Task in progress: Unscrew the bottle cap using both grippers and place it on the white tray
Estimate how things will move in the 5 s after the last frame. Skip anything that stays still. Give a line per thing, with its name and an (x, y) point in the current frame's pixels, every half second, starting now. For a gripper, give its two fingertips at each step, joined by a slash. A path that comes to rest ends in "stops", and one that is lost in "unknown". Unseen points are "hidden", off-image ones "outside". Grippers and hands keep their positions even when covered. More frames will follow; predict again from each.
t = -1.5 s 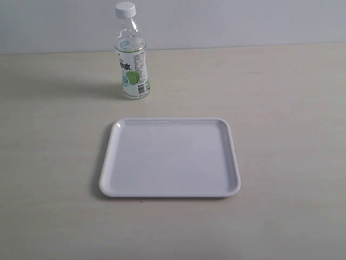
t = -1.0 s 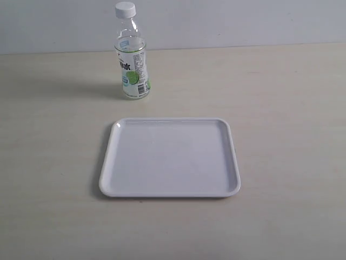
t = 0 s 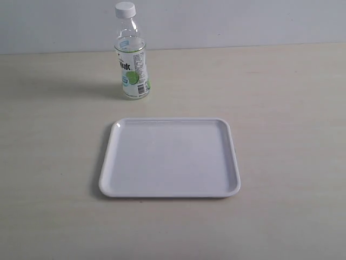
clear plastic bottle with lime label: (132, 60) (132, 60) (132, 60) (132, 60) (132, 60) (132, 60) (132, 60) (133, 59) (134, 59) (144, 63) (144, 65)
white bottle cap: (125, 10) (125, 10) (125, 10) (125, 10) (125, 10) (125, 10) (125, 10) (126, 10) (129, 11) (144, 18) (145, 20)
robot's left gripper: outside (60, 17)/(60, 17) (97, 76)/(116, 90) (112, 62)/(138, 81) (117, 63)/(145, 78) (128, 62)/(155, 79) (127, 66)/(154, 81) (129, 65)/(156, 79) (135, 67)/(153, 77) (143, 70)/(159, 84) (144, 70)/(159, 85)

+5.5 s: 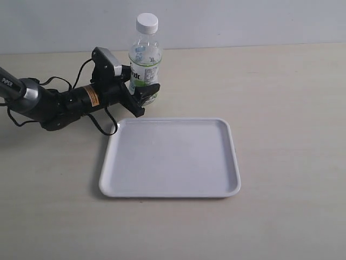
white bottle cap: (147, 23) (147, 23) (149, 24) (150, 25) (150, 25) (153, 27) stops
robot's right gripper: outside outside (248, 26)/(248, 26) (144, 17)/(173, 13) (139, 20)/(171, 11) (136, 28)/(166, 19) (136, 27)/(166, 19) (137, 32)/(167, 23) (141, 32)/(164, 25) (143, 34)/(162, 24) (145, 38)/(158, 22)

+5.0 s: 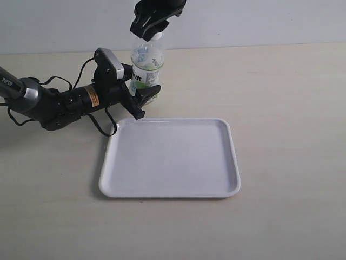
robot's right gripper: (145, 38)/(158, 22) (151, 42)/(151, 20) (157, 41)/(146, 20) (161, 39)/(143, 21) (161, 38)/(142, 21) (160, 44)/(130, 12) (145, 47)/(144, 9) (136, 40)/(166, 22) (135, 37)/(172, 28) (142, 34)/(165, 30) (146, 39)/(161, 25)

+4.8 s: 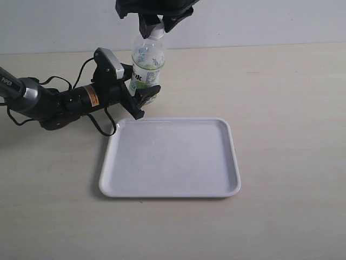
clear plastic bottle with lime label: (148, 67) (145, 68) (143, 65) (141, 63) (140, 61) stops
white bottle cap: (154, 29) (147, 30) (141, 26) hidden hidden hidden hidden (196, 143) (193, 150) stops
robot's right gripper: (143, 35)/(165, 29) (149, 43)/(153, 22) (147, 36)/(140, 13) (151, 34)/(138, 12) (155, 16)/outside (147, 12)/(169, 3) (182, 125)/(201, 115) (181, 149)/(199, 140) (182, 155)/(199, 146) stops

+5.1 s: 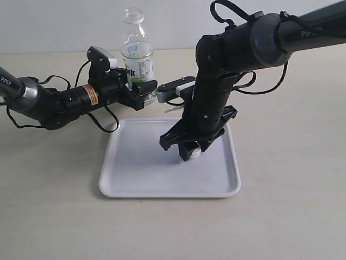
robot's left gripper: (142, 73)/(158, 85) (142, 73)/(158, 85) (142, 73)/(158, 84) (138, 73)/(162, 90) (140, 76)/(162, 94) (138, 81)/(159, 98) (131, 84)/(152, 102) (118, 90)/(127, 97) (98, 80)/(98, 80) (67, 72)/(68, 72) (30, 93)/(31, 93)
robot's right gripper: (182, 158)/(200, 149) (174, 157)/(204, 140) (171, 133)/(202, 117) (171, 134)/(202, 117) (171, 134)/(202, 117) (172, 134)/(203, 117) (173, 134)/(203, 117) (175, 134)/(204, 116) (196, 121)/(196, 121) (234, 100)/(234, 100) (259, 91)/(259, 91)

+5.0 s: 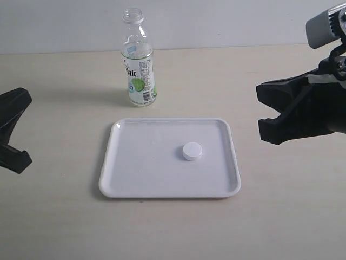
robot's left gripper: (26, 93)/(27, 93) outside outside outside outside outside outside outside stops
robot's right gripper: (259, 91)/(259, 91) (259, 91)/(259, 91) (259, 91)/(259, 91) (259, 91)/(259, 91) (259, 91)/(259, 91) (259, 91)/(259, 91) (259, 92)/(259, 91) (259, 91)/(259, 91) (259, 91)/(259, 91) (272, 67)/(272, 67) outside

